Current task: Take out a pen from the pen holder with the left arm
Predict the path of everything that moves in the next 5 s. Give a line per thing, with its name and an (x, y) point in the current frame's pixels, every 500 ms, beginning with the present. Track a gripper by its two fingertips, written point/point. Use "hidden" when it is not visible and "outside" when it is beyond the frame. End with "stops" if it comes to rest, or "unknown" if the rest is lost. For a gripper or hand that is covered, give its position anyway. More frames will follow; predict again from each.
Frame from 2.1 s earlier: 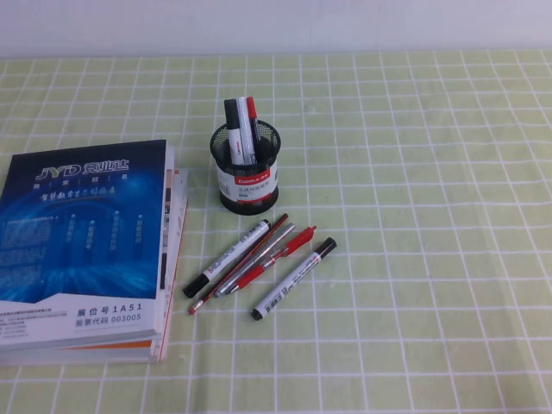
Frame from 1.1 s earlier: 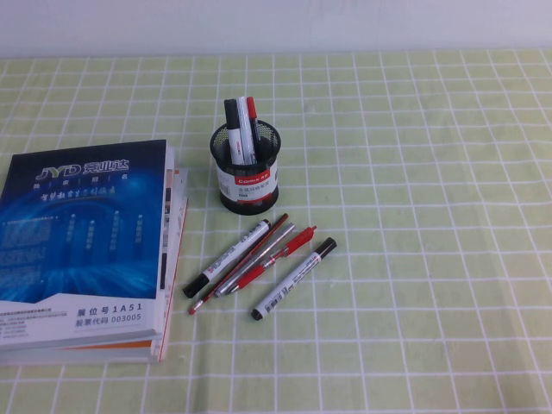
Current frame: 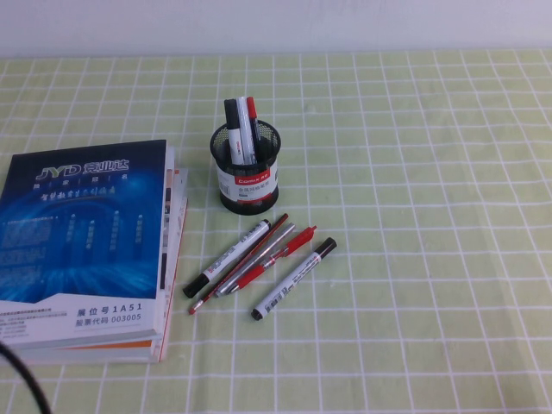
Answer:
white marker with black cap: (236, 148) (236, 148) (236, 148) (236, 148) (236, 148) (235, 147) (231, 151) (230, 151) (223, 146) (216, 122) (220, 144)
black mesh pen holder: (246, 168) (246, 168) (246, 168) (246, 168) (246, 168) (245, 165) (246, 167) (242, 165) (232, 169) stops
white pen: (248, 146) (248, 146) (248, 146) (248, 146) (248, 145) (248, 142) (249, 144) (247, 142) (237, 146) (229, 148) (229, 149)
dark pen with red cap: (256, 145) (256, 145) (256, 145) (256, 145) (256, 144) (256, 141) (257, 143) (254, 141) (244, 146) (237, 148) (236, 149)
robot's left gripper: outside (50, 218)/(50, 218) (156, 162)/(156, 162) (153, 122)/(186, 121) (197, 93)/(225, 92) (203, 103)/(231, 103) (214, 109)/(235, 109) (222, 107)/(230, 107) (223, 101)/(230, 101) (216, 47)/(224, 47) (241, 101)/(248, 104)

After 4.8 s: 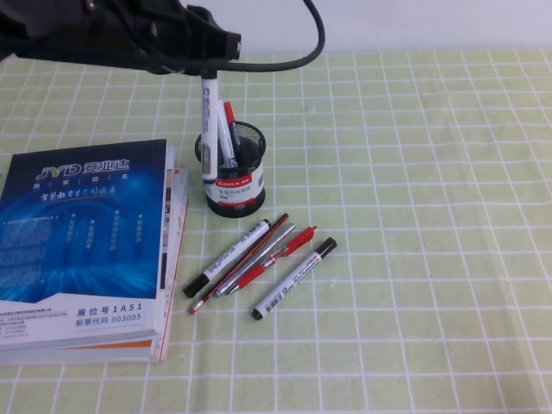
white marker with black cap: (210, 117) (236, 184) (262, 251) (272, 264) (277, 264) (282, 263) stops
robot's left gripper: (220, 51)/(227, 52) (277, 174)/(284, 178) (305, 220)/(311, 225) (318, 230)/(323, 234) (324, 229)/(329, 234) (323, 190)/(338, 202) (281, 141)/(281, 141) (189, 230)/(189, 230) (179, 238)/(179, 238) (20, 268)/(20, 268) outside

